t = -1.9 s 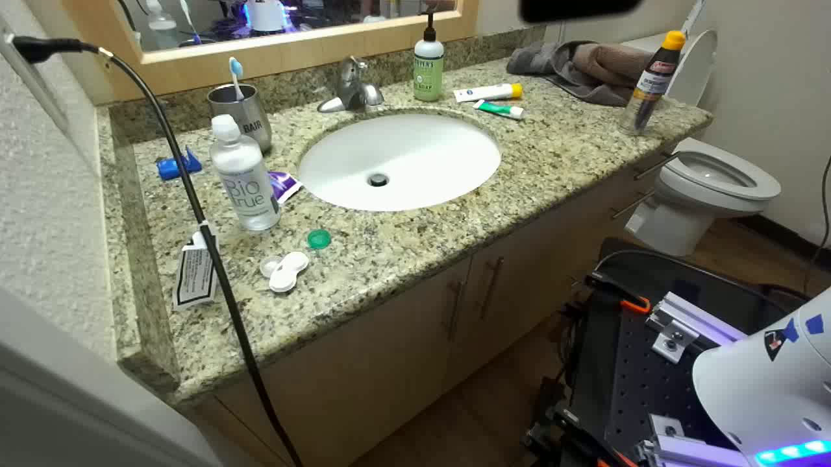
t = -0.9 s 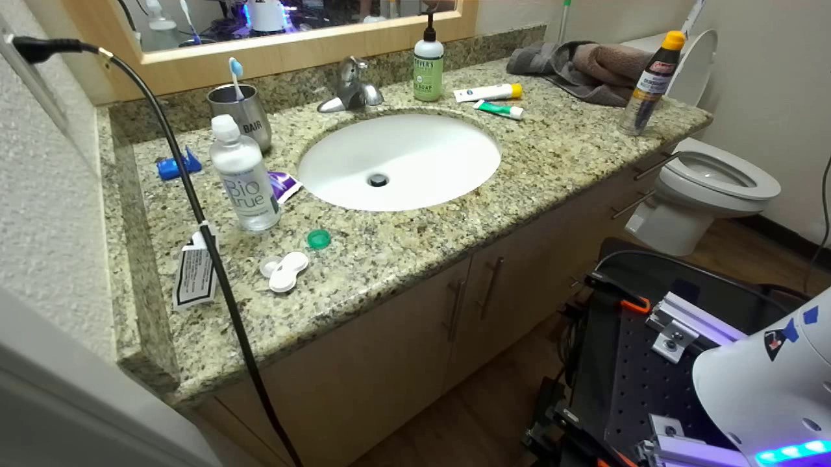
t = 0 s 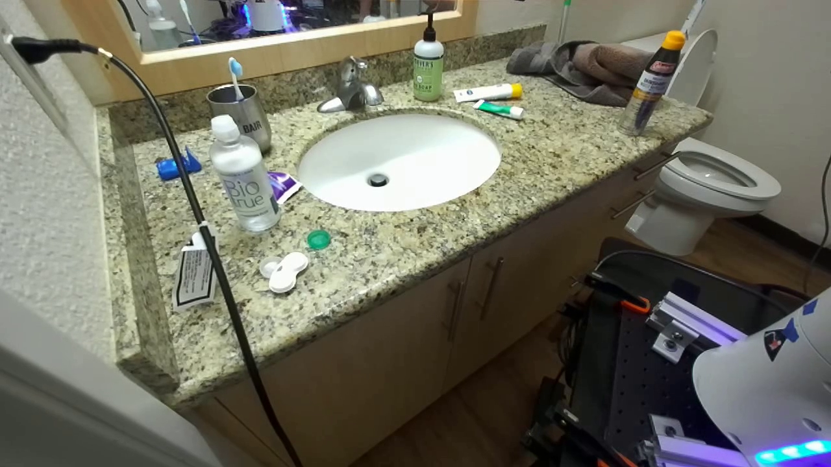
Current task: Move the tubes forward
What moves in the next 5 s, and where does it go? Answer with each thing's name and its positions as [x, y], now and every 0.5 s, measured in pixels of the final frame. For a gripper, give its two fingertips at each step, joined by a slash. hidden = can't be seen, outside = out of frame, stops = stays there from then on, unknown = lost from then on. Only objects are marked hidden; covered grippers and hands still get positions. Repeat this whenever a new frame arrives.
gripper: outside [503, 10]/outside [472, 30]/[417, 13] [471, 41]/[427, 21] [488, 52]/[464, 29] [492, 53]/[478, 29] [504, 56]/[501, 33] [511, 66]/[512, 45] [515, 74]/[518, 54] [497, 95]/[498, 78] [497, 105]/[499, 88]

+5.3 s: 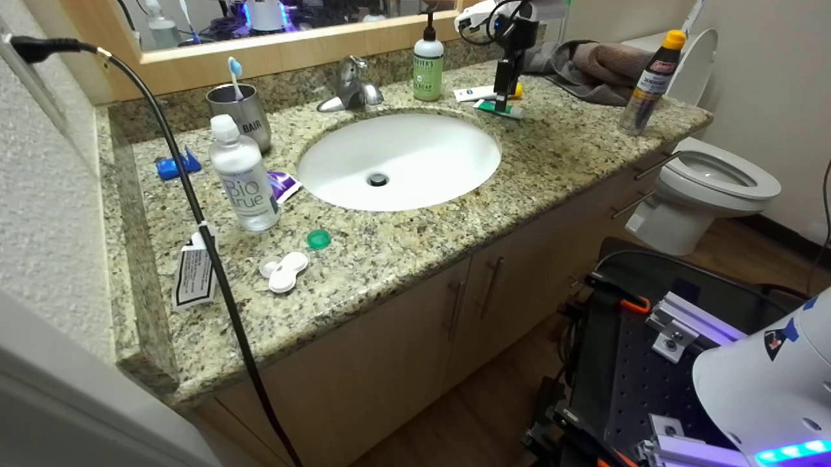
green toothpaste tube: [500, 110] [500, 110] [500, 110] [499, 111] [497, 112] [534, 91] [578, 91] [594, 104] [593, 112] [617, 132] [602, 136]
gripper: [502, 111]/[510, 95] [503, 114]/[514, 98] [507, 125]/[523, 110] [507, 122]/[515, 115] [510, 120]/[514, 116] [549, 93]/[548, 88] [609, 90]/[602, 87] [622, 100]/[613, 97] [620, 113]/[613, 110] [640, 141]/[636, 136] [624, 146]/[621, 140]

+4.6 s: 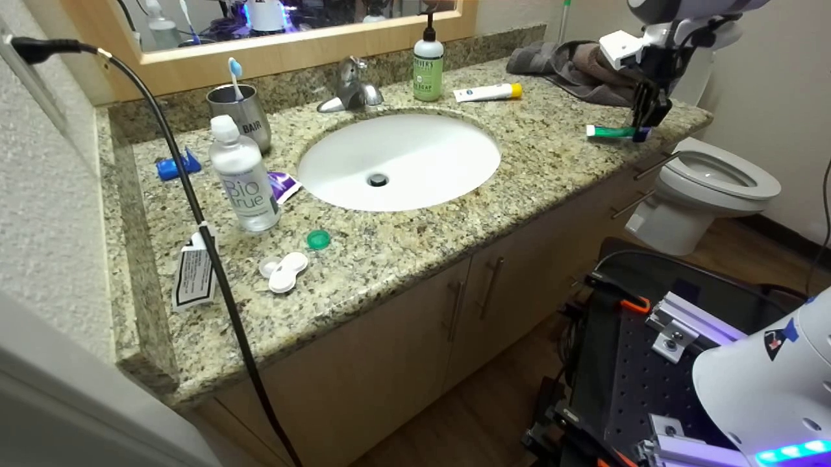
green toothpaste tube: [617, 132] [598, 137] [591, 136] stops
gripper: [638, 141]/[635, 135] [619, 147]/[616, 140] [618, 146]/[613, 131] [622, 111]/[610, 91] [615, 64]/[594, 51] [552, 80]/[542, 65] [511, 66]/[512, 49] [510, 86]/[498, 72] [506, 91]/[495, 75] [508, 107]/[499, 93] [505, 104]/[502, 96]

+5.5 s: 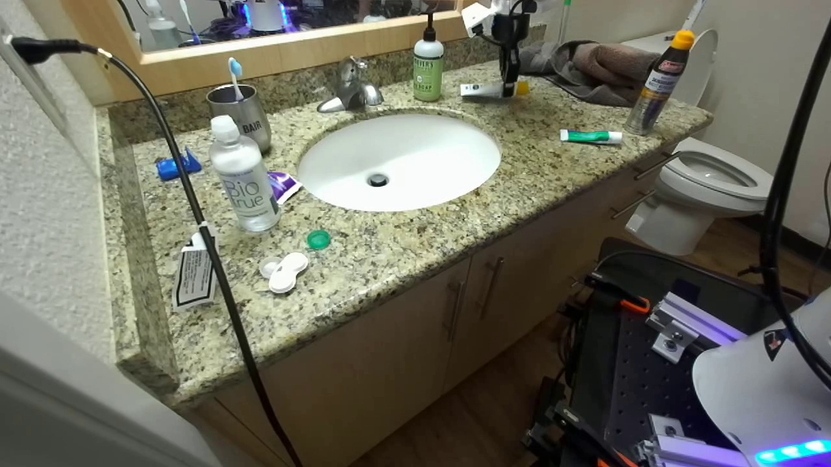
white tube with yellow cap: [495, 90] [541, 83] [563, 92] [569, 95] [572, 111] [576, 140] [576, 151] [573, 155] stops
gripper: [509, 96]/[507, 92] [556, 88]/[552, 85] [582, 96]/[574, 94] [583, 96]/[572, 95] [585, 104]/[574, 103] [596, 145]/[586, 142] [591, 156]/[583, 152] [592, 156]/[575, 148] [591, 102]/[553, 89] [601, 45]/[553, 38] [583, 51]/[532, 48]

